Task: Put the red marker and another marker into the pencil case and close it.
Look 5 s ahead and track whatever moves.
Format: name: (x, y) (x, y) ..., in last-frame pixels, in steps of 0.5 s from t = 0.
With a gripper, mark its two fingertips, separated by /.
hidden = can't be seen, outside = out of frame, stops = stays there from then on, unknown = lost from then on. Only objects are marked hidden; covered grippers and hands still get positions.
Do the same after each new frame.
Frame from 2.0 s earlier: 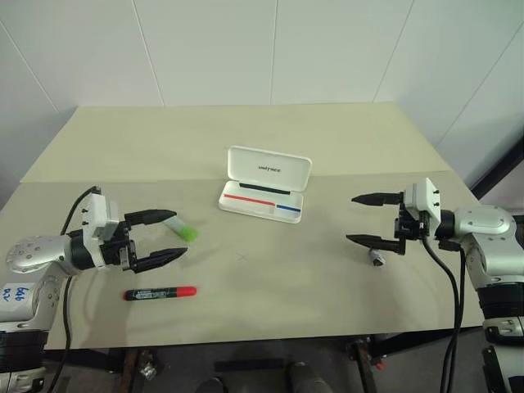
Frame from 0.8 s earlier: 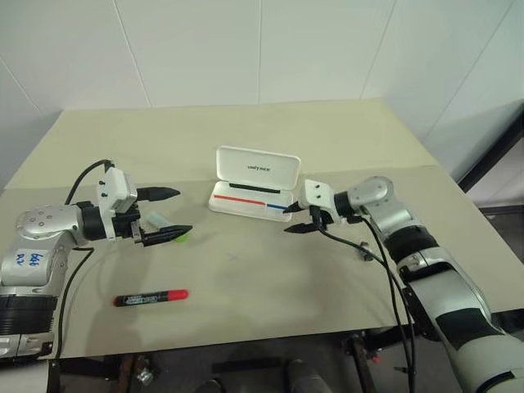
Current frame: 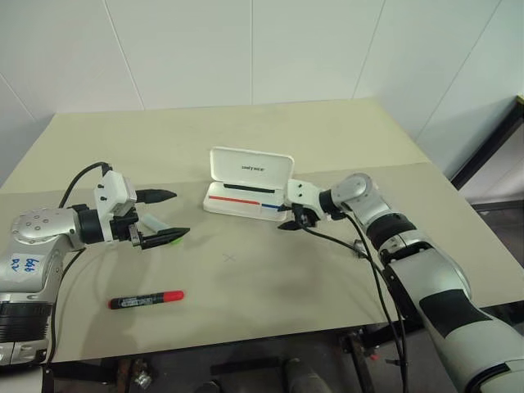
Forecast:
white pencil case: (248, 184) (245, 184) (236, 200) (245, 214) (269, 238) (264, 241) (266, 240) (266, 240) (268, 239) (271, 240) (272, 240)
small grey eraser: (359, 249) (356, 247) (351, 246) (354, 247) (359, 250) (360, 251) (362, 252) (362, 252) (365, 254) (369, 255) (370, 256)
left gripper: (177, 195)/(190, 229) (174, 189)/(189, 224) (172, 188)/(187, 223) (160, 196)/(176, 231) (151, 210)/(166, 243) (153, 211)/(168, 245) (152, 216)/(168, 249) (153, 217)/(168, 250) (156, 218)/(169, 252) (156, 219)/(165, 255) (147, 246)/(152, 286)
right gripper: (278, 210)/(278, 228) (271, 215)/(272, 222) (266, 219)/(266, 223) (281, 237)/(282, 242) (305, 264)/(306, 268) (300, 266)/(300, 272) (291, 264)/(295, 281) (292, 262)/(296, 279) (314, 219)/(315, 255) (337, 220)/(337, 260) (335, 231)/(337, 273)

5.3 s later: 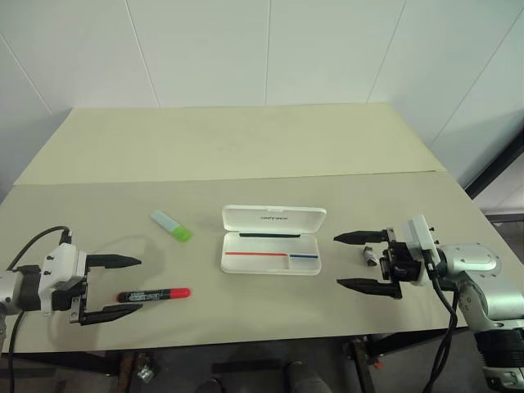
black marker with red cap: (154, 295) (155, 294) (156, 292) (161, 285) (199, 266) (233, 250) (254, 241) (265, 237) (265, 243) stops
left gripper: (142, 262)/(143, 305) (155, 266)/(154, 308) (160, 278)/(158, 300) (165, 281)/(165, 290) (202, 261)/(201, 271) (234, 245)/(234, 255) (255, 236)/(255, 246) (265, 233)/(266, 242) (268, 233)/(267, 248) (272, 224)/(271, 254) (267, 227)/(266, 267)
right gripper: (333, 238)/(337, 281) (331, 242)/(334, 283) (331, 244)/(333, 286) (331, 237)/(332, 278) (331, 242)/(331, 283) (331, 246)/(330, 287) (331, 248)/(329, 290) (331, 248)/(328, 291) (331, 248)/(328, 290) (331, 240)/(327, 281) (332, 231)/(328, 271)

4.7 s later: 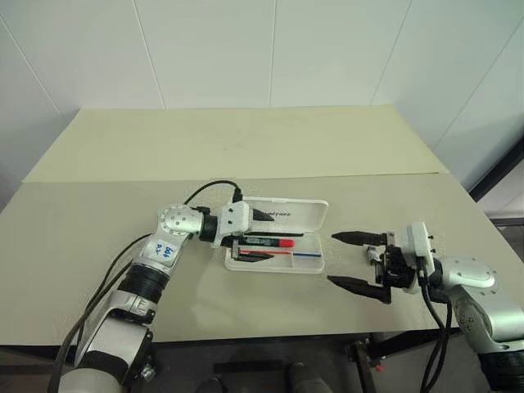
translucent highlighter with green cap: (177, 223) (177, 223) (177, 223) (177, 225) (177, 225) (177, 225) (177, 224) (177, 223) (177, 222) (167, 215) (159, 187)
left gripper: (274, 219)/(273, 256) (262, 233)/(260, 273) (201, 252)/(210, 294) (165, 236)/(191, 255) (168, 225)/(208, 235) (163, 222)/(205, 226) (163, 226)/(200, 228) (166, 228)/(195, 230) (169, 229)/(189, 231) (161, 227)/(177, 225) (152, 207)/(168, 203)
right gripper: (331, 236)/(327, 277) (333, 228)/(328, 268) (325, 228)/(323, 267) (319, 228)/(318, 268) (316, 232)/(317, 272) (316, 233)/(316, 272) (317, 231)/(317, 271) (318, 231)/(319, 272) (318, 232)/(319, 272) (319, 231)/(319, 271) (327, 228)/(328, 269)

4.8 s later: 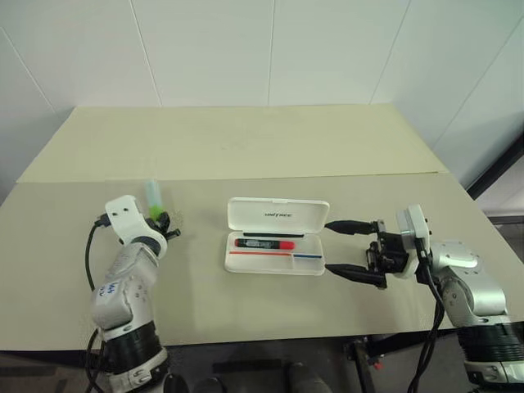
translucent highlighter with green cap: (154, 201) (168, 168) (203, 180) (252, 241) (260, 250) (261, 250) (262, 253) (263, 257) stops
left gripper: (150, 219)/(165, 212) (155, 188)/(172, 189) (182, 194)/(194, 203) (227, 238)/(231, 256) (237, 243)/(239, 261) (240, 241)/(241, 260) (244, 238)/(243, 264) (248, 236)/(245, 268) (252, 233)/(247, 271) (250, 224)/(246, 266) (237, 197)/(237, 241)
right gripper: (324, 225)/(324, 265) (332, 233)/(332, 274) (339, 238)/(340, 279) (346, 240)/(346, 281) (348, 245)/(344, 287) (347, 248)/(342, 290) (344, 246)/(339, 287) (341, 244)/(336, 285) (339, 243)/(334, 284) (343, 239)/(335, 277) (370, 228)/(349, 252)

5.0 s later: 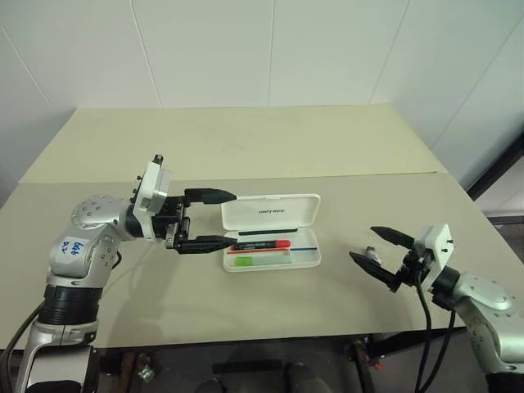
small grey eraser: (373, 256) (373, 256) (373, 256) (361, 246) (344, 240) (316, 246) (304, 250) (300, 254) stops
left gripper: (237, 197)/(237, 241) (231, 203)/(228, 246) (231, 203)/(228, 248) (232, 207)/(229, 252) (234, 211)/(230, 257) (233, 219)/(230, 265) (232, 221)/(228, 267) (230, 219)/(227, 264) (215, 208)/(216, 250) (207, 210)/(208, 230) (210, 197)/(210, 201)
right gripper: (370, 228)/(349, 252) (369, 241)/(344, 258) (368, 246)/(349, 259) (352, 239)/(342, 248) (332, 235)/(330, 242) (305, 243)/(304, 251) (295, 243)/(296, 256) (294, 226)/(297, 254) (316, 212)/(318, 249) (333, 205)/(332, 245) (336, 205)/(333, 245)

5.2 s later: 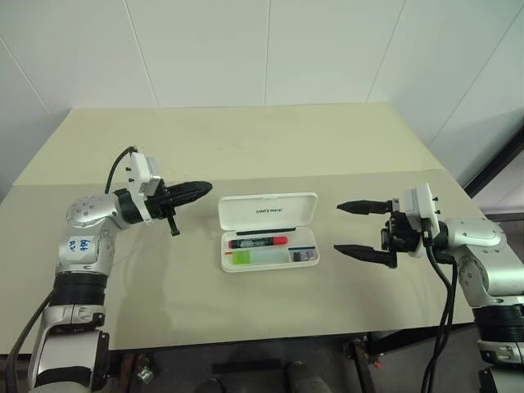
white pencil case: (269, 232) (272, 233) (272, 233) (272, 233) (272, 235) (273, 240) (272, 243) (272, 246) stops
left gripper: (211, 184)/(212, 188) (222, 196)/(223, 199) (235, 216)/(235, 220) (232, 203)/(233, 206) (228, 183)/(228, 186) (247, 204)/(247, 207) (255, 223)/(255, 225) (263, 241)/(263, 244) (264, 237)/(265, 243) (228, 220)/(234, 244) (199, 206)/(210, 245)
right gripper: (337, 206)/(333, 246) (338, 211)/(334, 250) (339, 215)/(334, 253) (340, 216)/(335, 254) (341, 217)/(336, 255) (342, 218)/(336, 255) (341, 217)/(334, 254) (340, 217)/(332, 254) (341, 217)/(332, 253) (349, 216)/(341, 253) (356, 216)/(348, 252)

